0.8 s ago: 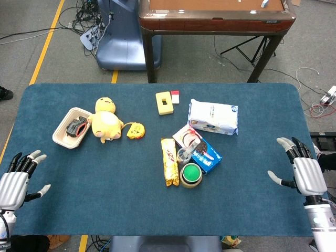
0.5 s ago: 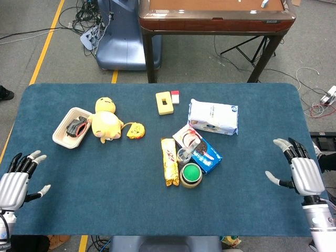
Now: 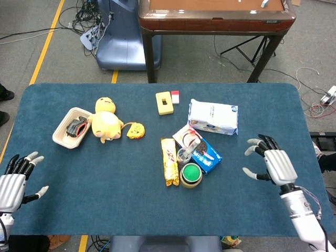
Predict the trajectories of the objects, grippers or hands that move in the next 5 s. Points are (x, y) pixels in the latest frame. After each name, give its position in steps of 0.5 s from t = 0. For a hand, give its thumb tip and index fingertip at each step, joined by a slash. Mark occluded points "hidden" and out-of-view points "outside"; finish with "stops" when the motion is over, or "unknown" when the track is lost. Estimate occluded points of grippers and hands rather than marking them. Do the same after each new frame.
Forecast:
clear test tube: (191, 148) (191, 148) (191, 148) (191, 148) (190, 148) (188, 147) (196, 143) (220, 137) (224, 141) (231, 142) (230, 141)
left robot hand: (48, 186)/(44, 157) (45, 187)/(40, 158) (42, 188)/(36, 159) (41, 187)/(35, 159) (40, 187)/(34, 159) (39, 187)/(32, 158) (40, 187)/(33, 158) (43, 187)/(37, 158) (44, 189)/(38, 159) stops
right robot hand: (243, 168)/(245, 154) (215, 160)/(217, 143) (191, 155)/(193, 135) (188, 154)/(190, 140) (187, 152)/(189, 142) (186, 149)/(187, 141) (195, 143)/(197, 136) (219, 138)/(221, 130) (222, 142)/(224, 135) (229, 143)/(230, 136) (228, 142)/(229, 135)

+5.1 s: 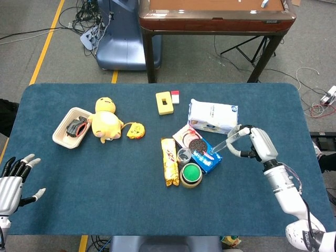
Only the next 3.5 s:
clear test tube: (229, 141) (233, 140) (234, 139) (223, 140) (200, 142) (192, 144) (190, 150) (190, 155)
left robot hand: (46, 188)/(40, 159) (47, 188)/(42, 159) (47, 188)/(42, 159) (45, 189)/(40, 159) (41, 189)/(35, 160) stops
right robot hand: (227, 141)/(228, 134) (230, 142)/(232, 135) (231, 141)/(233, 134) (220, 141)/(221, 135) (199, 143)/(199, 137) (191, 147)/(191, 139) (189, 156)/(188, 138) (189, 163)/(187, 131)

